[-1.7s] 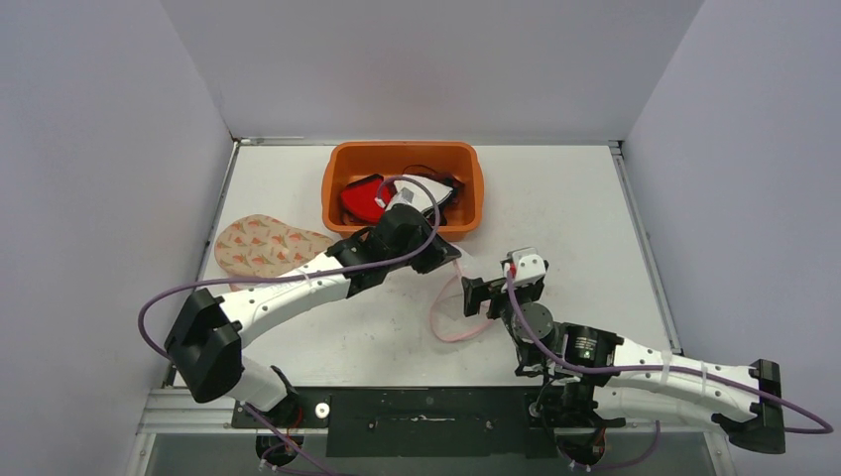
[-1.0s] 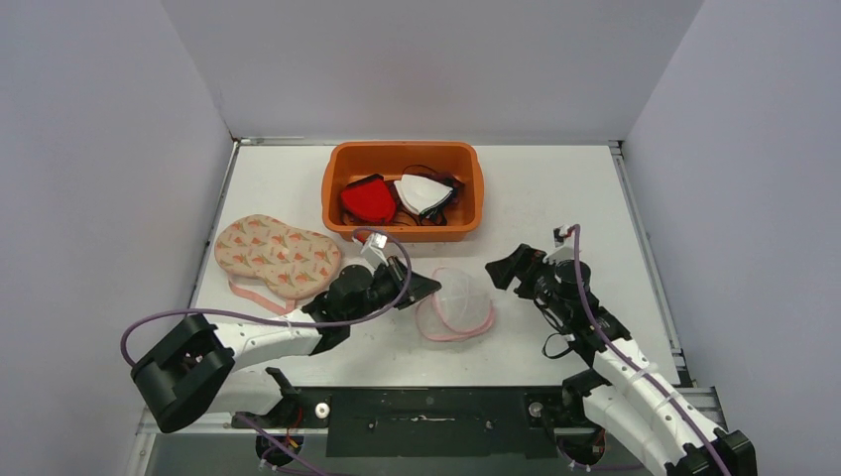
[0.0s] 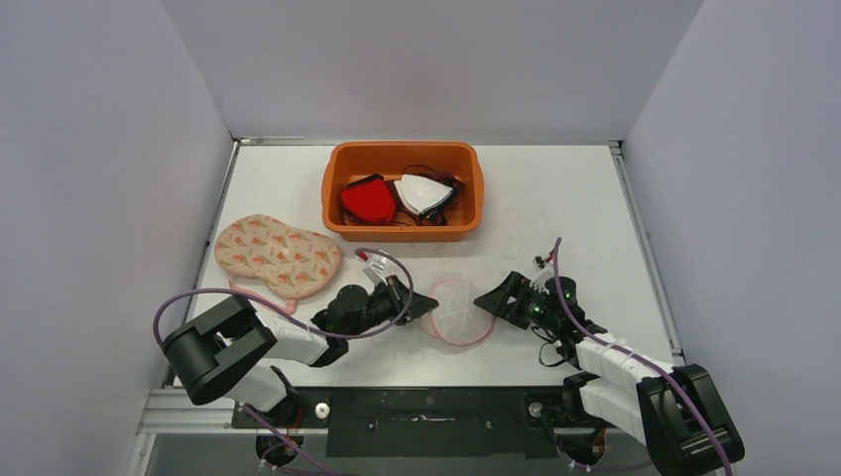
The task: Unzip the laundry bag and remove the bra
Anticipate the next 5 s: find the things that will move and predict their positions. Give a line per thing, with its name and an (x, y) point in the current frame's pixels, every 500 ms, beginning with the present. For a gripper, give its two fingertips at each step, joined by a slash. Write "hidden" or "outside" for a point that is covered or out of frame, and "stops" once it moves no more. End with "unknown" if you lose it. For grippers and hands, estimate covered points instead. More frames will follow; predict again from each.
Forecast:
round white mesh laundry bag with pink trim: (457, 310) (456, 313) (454, 314) (451, 312) (449, 314) (447, 317) (444, 322) (441, 323) stops
robot's left gripper: (436, 301)/(437, 301) (422, 302)/(438, 301) (400, 310)/(423, 310) (403, 322)/(427, 323) (396, 308)/(416, 308) (403, 305)/(412, 305) (410, 310)/(411, 310) (407, 329)/(408, 328) (409, 334)/(410, 334) (392, 326)/(414, 323) (392, 328)/(415, 326)
robot's right gripper: (476, 300)/(494, 309) (478, 300)/(493, 306) (473, 309)/(490, 314) (467, 310)/(478, 313) (470, 305)/(474, 306) (467, 311)/(469, 311) (462, 309)/(463, 309) (461, 305)/(461, 306) (461, 296)/(461, 297) (460, 305)/(461, 306) (458, 311)/(459, 313)

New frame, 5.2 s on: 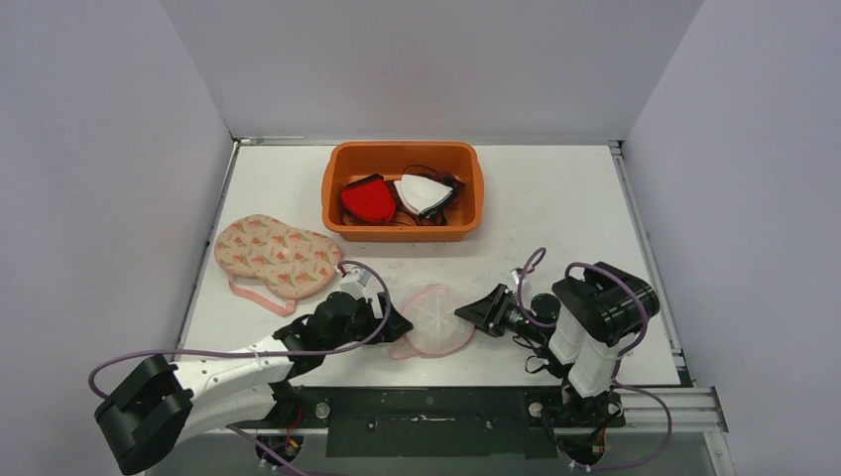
round white mesh laundry bag with pink trim: (436, 321) (436, 320) (430, 320) (435, 314) (437, 314) (439, 313) (439, 312) (434, 318) (423, 334) (422, 334) (410, 332)
robot's left gripper: (387, 325)/(411, 324) (367, 313)/(394, 312) (359, 317)/(386, 315) (354, 321)/(380, 316) (353, 325)/(379, 319) (373, 320)/(395, 316) (365, 325)/(387, 317) (362, 330)/(385, 321) (364, 328)/(388, 319) (370, 316)/(393, 309) (384, 314)/(413, 316)
robot's right gripper: (455, 311)/(461, 316) (459, 290)/(480, 288) (438, 332)/(463, 315) (422, 356)/(447, 329) (427, 339)/(435, 332) (435, 321)/(439, 319) (423, 354)/(446, 328) (437, 336)/(444, 328) (444, 313)/(449, 310) (450, 303)/(455, 300) (443, 303)/(447, 300)

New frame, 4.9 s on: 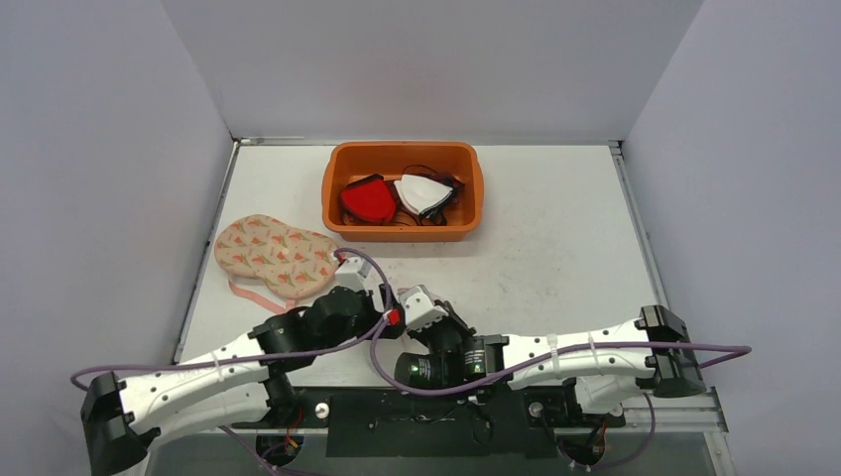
round white mesh laundry bag with pink trim: (411, 331) (408, 328) (416, 312) (422, 304) (427, 297) (428, 292) (421, 298) (417, 307) stops
robot's left gripper: (382, 314)/(410, 315) (390, 313)/(410, 315) (394, 323)/(407, 325) (412, 313)/(414, 313) (401, 310)/(402, 310) (395, 312)/(397, 311) (386, 310)/(390, 309) (379, 315)/(383, 313) (375, 318)/(379, 316) (364, 311)/(374, 307) (363, 311)/(375, 306)
robot's right gripper: (443, 304)/(447, 301) (448, 290)/(452, 287) (454, 283)/(459, 281) (470, 267)/(475, 265) (482, 255)/(488, 253) (457, 266)/(461, 264) (430, 280)/(434, 278) (424, 297)/(428, 293) (415, 306)/(442, 284) (445, 283)/(476, 278) (431, 293)/(454, 291)

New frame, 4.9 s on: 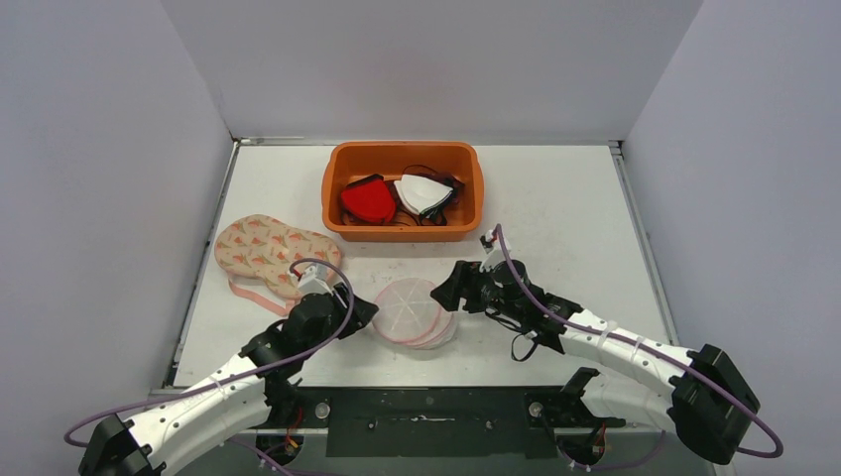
robot's left gripper: (363, 312)/(375, 306) (368, 315)/(378, 310) (369, 318)/(378, 313) (376, 311)/(377, 310) (380, 309)/(381, 308) (386, 314)/(388, 313) (390, 320)/(391, 320) (374, 322)/(393, 315) (380, 316)/(398, 309) stops
robot's right gripper: (433, 293)/(457, 290) (424, 300)/(446, 299) (426, 310)/(448, 309) (429, 309)/(440, 309) (429, 305)/(444, 305) (434, 304)/(458, 301) (424, 312)/(444, 305) (414, 317)/(432, 310) (423, 304)/(446, 296) (434, 315)/(458, 309) (439, 318)/(463, 312)

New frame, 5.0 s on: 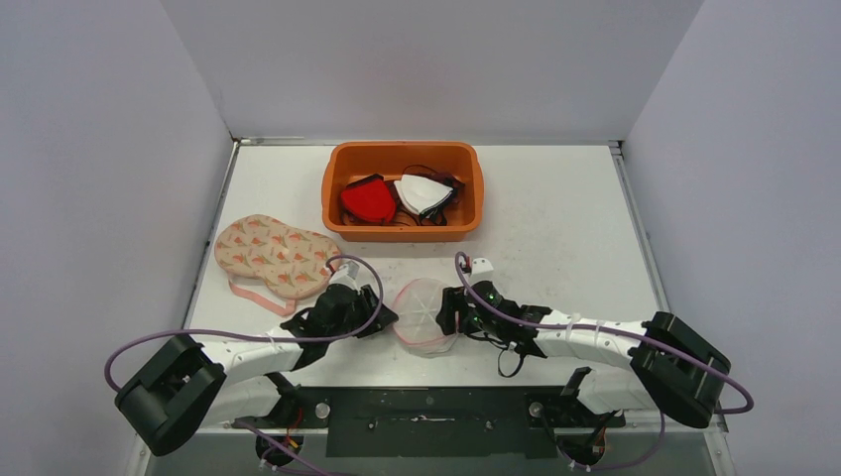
round white mesh laundry bag with pink trim: (424, 316) (427, 315) (427, 315) (427, 315) (446, 300) (473, 277) (503, 237) (533, 197) (551, 178) (550, 191) (551, 198)
robot's right gripper: (439, 318)/(463, 312) (443, 302)/(473, 298) (440, 309)/(463, 312) (444, 311)/(455, 313) (453, 309)/(456, 310) (490, 266)/(494, 266) (534, 208)/(539, 210) (543, 154)/(546, 156) (556, 176)/(559, 178) (563, 189)/(580, 204) (553, 170)/(567, 181)

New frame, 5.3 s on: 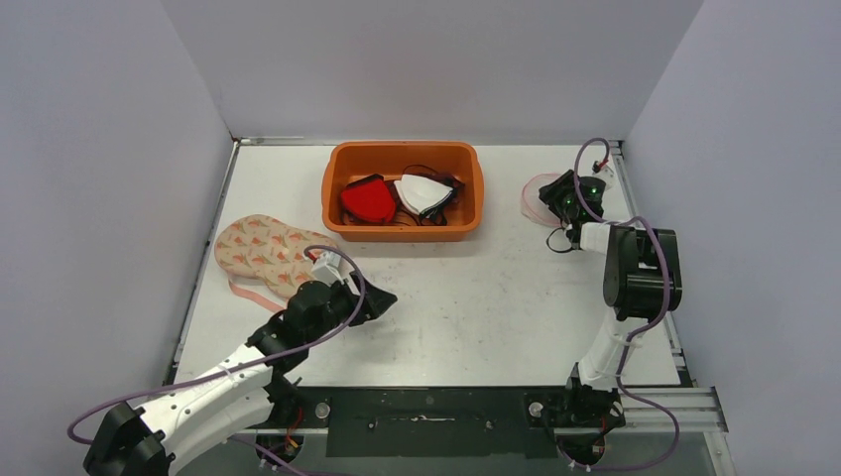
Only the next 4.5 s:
peach patterned bra-shaped laundry bag: (277, 256) (277, 256) (277, 256) (277, 256) (277, 256) (277, 257) (290, 219) (387, 236) (463, 316) (459, 323)
robot's left gripper: (377, 300)/(394, 296) (361, 298)/(380, 293) (316, 301)/(345, 282) (322, 312)/(337, 281) (311, 297)/(311, 264) (310, 284)/(310, 282) (285, 260)/(286, 258) (394, 271)/(396, 271) (422, 329)/(423, 331) (394, 320)/(413, 326)
robot's right gripper: (543, 190)/(555, 200) (541, 188)/(555, 201) (512, 163)/(533, 175) (472, 255)/(495, 255) (475, 291)/(496, 288) (476, 297)/(497, 294) (482, 284)/(505, 278) (507, 267)/(537, 268) (536, 262)/(563, 266) (515, 276)/(543, 278)

